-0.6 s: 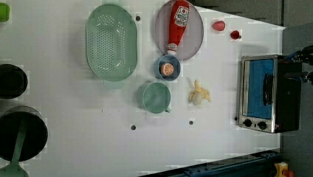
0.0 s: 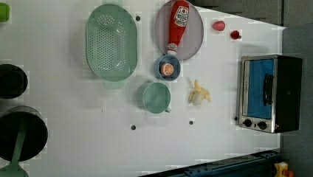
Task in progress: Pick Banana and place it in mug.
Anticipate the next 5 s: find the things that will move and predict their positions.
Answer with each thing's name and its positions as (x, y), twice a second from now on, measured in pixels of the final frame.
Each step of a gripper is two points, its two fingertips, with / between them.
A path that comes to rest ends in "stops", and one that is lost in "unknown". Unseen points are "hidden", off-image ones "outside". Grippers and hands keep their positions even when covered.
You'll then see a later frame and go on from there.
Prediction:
peeled toy banana: (199, 94) (199, 94) (199, 94) (199, 94) (199, 92) (212, 93) (230, 94) (262, 90) (243, 97) (192, 105) (171, 104)
robot gripper: outside outside (212, 90)/(224, 107) (203, 89)/(214, 103) (195, 90)/(204, 101) (204, 93)/(214, 102) (221, 96)/(233, 104) (254, 90)/(265, 102) (235, 96)/(247, 108) (185, 105)/(197, 115) (165, 103)/(177, 116)

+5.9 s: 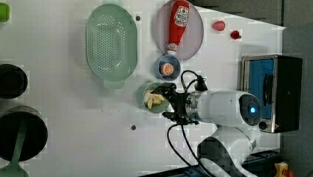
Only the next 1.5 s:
robot gripper: (150, 92)/(162, 114) (203, 80)/(212, 104) (257, 68)/(262, 94) (287, 61)/(290, 89)

